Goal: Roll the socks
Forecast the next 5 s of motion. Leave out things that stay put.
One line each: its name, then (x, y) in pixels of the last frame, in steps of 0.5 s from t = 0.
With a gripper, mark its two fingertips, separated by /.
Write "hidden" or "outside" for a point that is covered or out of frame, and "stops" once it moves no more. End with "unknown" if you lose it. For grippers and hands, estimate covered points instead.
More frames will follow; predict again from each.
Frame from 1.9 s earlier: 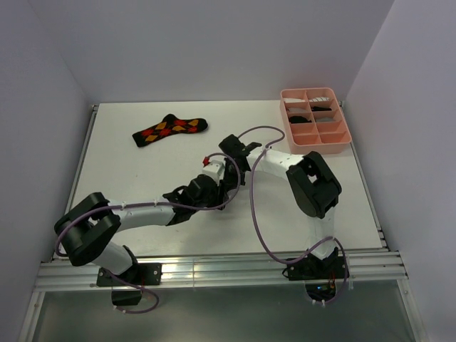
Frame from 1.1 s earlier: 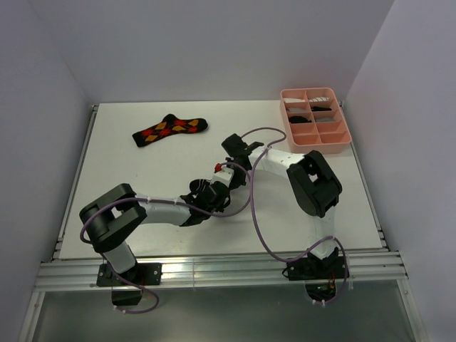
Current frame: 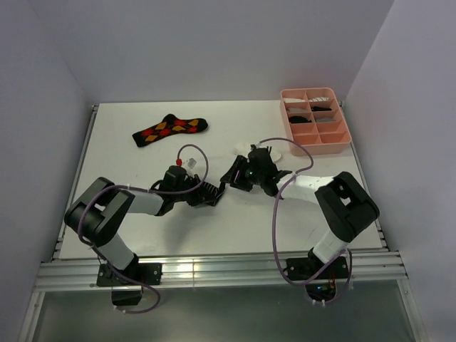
robot's left gripper: (215, 199)/(215, 199) (214, 200)/(214, 200) (213, 200)/(213, 200) (208, 197)/(214, 194) (208, 193)/(217, 194) (215, 192)/(224, 195) (215, 196)/(221, 198) (220, 197)/(220, 197) (214, 197)/(214, 197) stops
robot's right gripper: (221, 179)/(230, 184) (218, 189)/(225, 193) (216, 192)/(218, 193) (219, 188)/(219, 188) (224, 189)/(224, 189) (224, 189)/(224, 189) (223, 190)/(223, 190) (223, 189)/(227, 190) (220, 179)/(230, 183) (214, 185)/(224, 190) (212, 191)/(216, 193)

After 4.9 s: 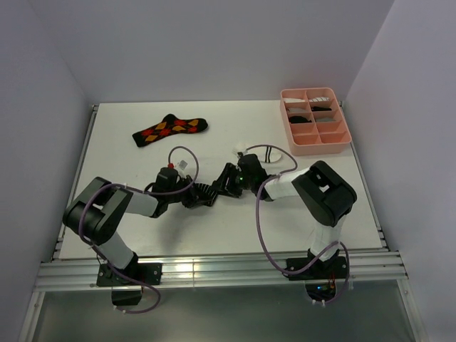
robot's left gripper: (211, 199)/(211, 199) (210, 199)/(212, 198) (207, 192)/(218, 192) (214, 193)/(224, 195) (218, 197)/(226, 200) (221, 198)/(222, 199) (211, 197)/(212, 198) (207, 197)/(208, 197) stops
robot's right gripper: (211, 188)/(219, 192) (215, 191)/(215, 191) (220, 185)/(220, 185) (223, 191)/(223, 191) (224, 192)/(224, 192) (223, 191)/(223, 191) (218, 180)/(228, 184) (214, 182)/(224, 186) (207, 189)/(217, 192) (205, 189)/(211, 191) (208, 190)/(208, 190)

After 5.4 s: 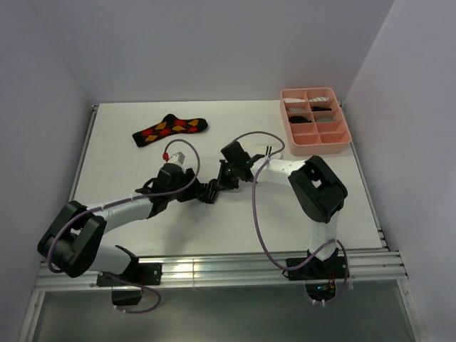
robot's left gripper: (196, 193)/(206, 190) (216, 194)/(225, 196) (218, 197)/(226, 200) (216, 197)/(223, 199) (219, 199)/(219, 199) (217, 199)/(217, 199) (212, 197)/(212, 197) (213, 197)/(213, 197) (208, 197)/(212, 194) (207, 189)/(216, 189) (212, 196)/(220, 198)
robot's right gripper: (216, 189)/(216, 189) (221, 192)/(221, 192) (222, 193)/(222, 193) (221, 193)/(221, 193) (220, 192)/(220, 193) (215, 175)/(226, 180) (215, 183)/(226, 188) (214, 188)/(221, 191) (218, 189)/(218, 189) stops

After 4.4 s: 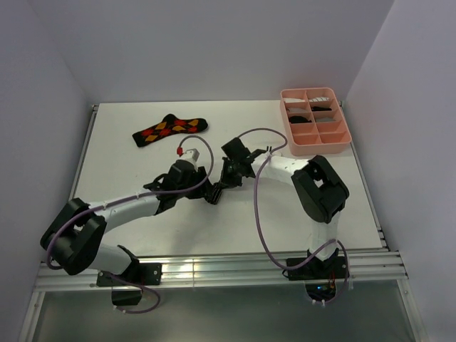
robot's left gripper: (204, 190)/(214, 189) (211, 194)/(220, 197) (216, 197)/(221, 199) (217, 198)/(217, 198) (212, 196)/(212, 196) (210, 196)/(210, 196) (212, 196)/(212, 196) (208, 196)/(211, 194) (202, 192)/(214, 193) (210, 193)/(219, 195) (213, 198)/(217, 199)
robot's right gripper: (220, 188)/(220, 188) (220, 189)/(220, 189) (221, 190)/(221, 190) (220, 189)/(221, 190) (216, 183)/(225, 187) (214, 184)/(223, 189) (210, 186)/(217, 190) (214, 188)/(214, 188) stops

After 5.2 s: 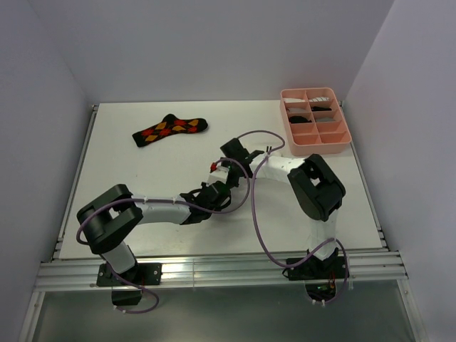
black sock with thin white stripes: hidden (214, 190) (212, 190) (211, 190) (209, 189) (214, 185) (239, 164) (283, 129) (299, 127) (316, 125) (326, 125)
robot's left gripper: (215, 198)/(215, 198) (212, 196)/(212, 196) (210, 196)/(211, 196) (211, 197)/(211, 197) (211, 197)/(211, 197) (199, 198)/(211, 195) (164, 164)/(183, 157) (121, 158)/(145, 146) (117, 168)/(141, 155) (123, 167)/(147, 154) (127, 166)/(151, 154)
robot's right gripper: (216, 188)/(216, 188) (213, 184)/(224, 188) (211, 183)/(223, 189) (205, 185)/(216, 191) (206, 188)/(208, 189) (211, 187)/(212, 187) (234, 164)/(235, 165) (294, 121)/(295, 122) (329, 121)/(330, 123) (330, 121)/(330, 123) (333, 124)/(333, 125)

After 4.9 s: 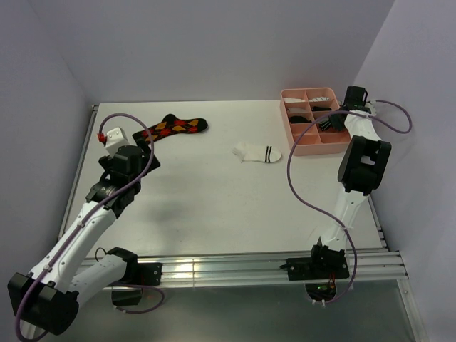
white sock with two black stripes: (257, 152) (257, 152) (257, 152) (257, 152) (257, 152) (257, 152) (257, 153) (252, 154) (244, 163) (235, 173) (227, 182)
robot's left gripper: (127, 167)/(150, 155) (129, 166)/(153, 154) (131, 167)/(154, 154) (131, 168)/(154, 156) (130, 167)/(153, 154) (133, 166)/(156, 154) (137, 172)/(160, 160) (138, 180)/(161, 169) (143, 181)/(165, 171) (147, 178)/(170, 171) (149, 178)/(172, 171)
robot's right gripper: (332, 123)/(333, 125) (333, 126)/(333, 128) (331, 129)/(332, 132) (331, 122)/(333, 132) (336, 122)/(339, 134) (319, 103)/(326, 112) (248, 135)/(256, 137) (228, 155)/(237, 156) (214, 192)/(222, 188) (230, 172)/(239, 170) (231, 173)/(239, 170)

